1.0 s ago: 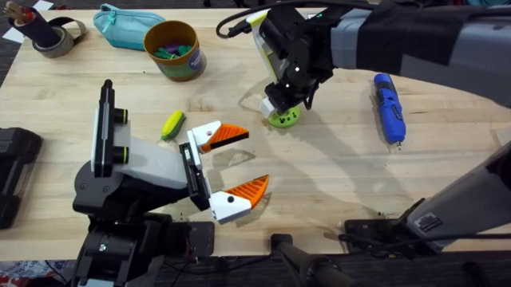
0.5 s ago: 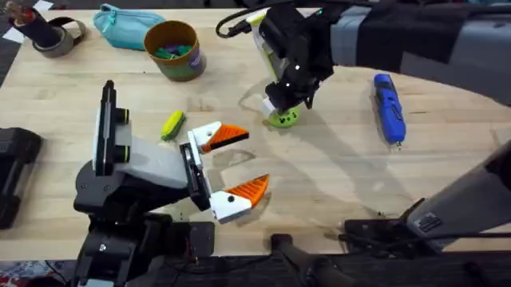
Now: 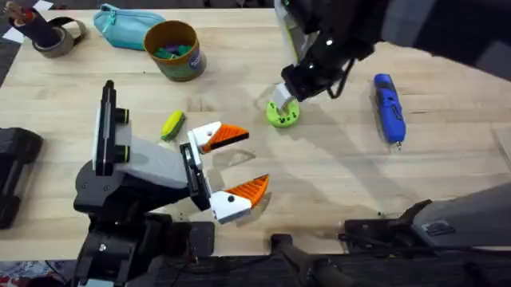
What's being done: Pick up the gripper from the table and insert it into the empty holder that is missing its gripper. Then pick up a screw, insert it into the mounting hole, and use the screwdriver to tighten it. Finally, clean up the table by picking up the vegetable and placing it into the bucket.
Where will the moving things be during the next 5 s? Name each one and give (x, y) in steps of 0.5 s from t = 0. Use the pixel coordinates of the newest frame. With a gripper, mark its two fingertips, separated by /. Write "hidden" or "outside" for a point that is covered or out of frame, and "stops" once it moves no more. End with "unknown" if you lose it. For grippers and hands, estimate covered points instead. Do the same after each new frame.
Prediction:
robot's right gripper: (286, 104)/(303, 95) (293, 114)/(311, 106) (287, 119)/(303, 112) (287, 117)/(304, 110) (289, 126)/(305, 119) (285, 122)/(301, 114) (289, 133)/(305, 125) (287, 127)/(304, 117) (276, 118)/(292, 109) (276, 124)/(292, 116) (274, 124)/(290, 116)

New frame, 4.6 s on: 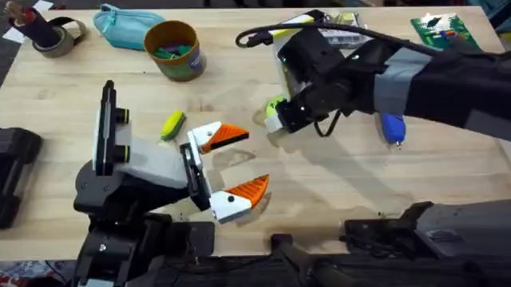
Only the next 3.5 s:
robot's right gripper: (276, 124)/(291, 116) (274, 124)/(290, 116) (276, 124)/(288, 118) (279, 123)/(286, 119) (281, 121)/(283, 120) (282, 121)/(282, 121) (282, 121)/(282, 121) (283, 102)/(283, 102)

